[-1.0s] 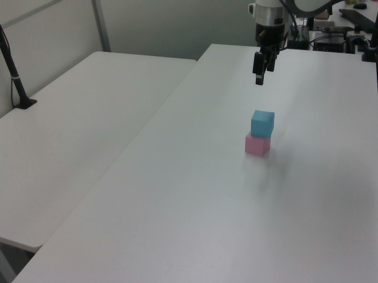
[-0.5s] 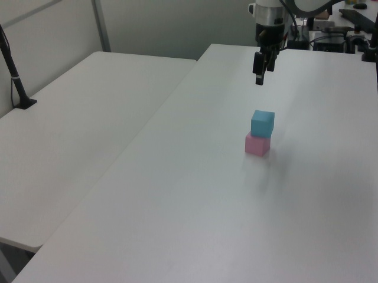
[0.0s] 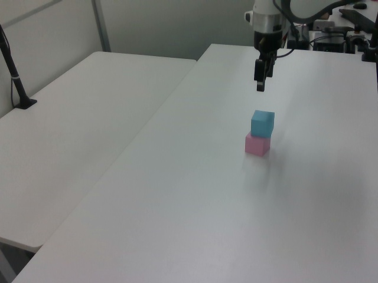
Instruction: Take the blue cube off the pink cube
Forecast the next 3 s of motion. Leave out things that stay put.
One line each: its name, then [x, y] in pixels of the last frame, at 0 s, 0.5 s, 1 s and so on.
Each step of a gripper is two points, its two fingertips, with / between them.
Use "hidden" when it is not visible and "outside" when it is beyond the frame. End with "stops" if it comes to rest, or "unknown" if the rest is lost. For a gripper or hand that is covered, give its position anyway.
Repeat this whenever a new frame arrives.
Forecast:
blue cube: [263, 124] [263, 124] [263, 124] [262, 124] [244, 110] [220, 124] [211, 126]
gripper: [268, 80]/[261, 94] [269, 105]/[264, 120] [267, 113]/[262, 128] [266, 119]/[263, 128] [252, 99]/[247, 107] [221, 121]/[215, 129] [217, 105]/[206, 117]

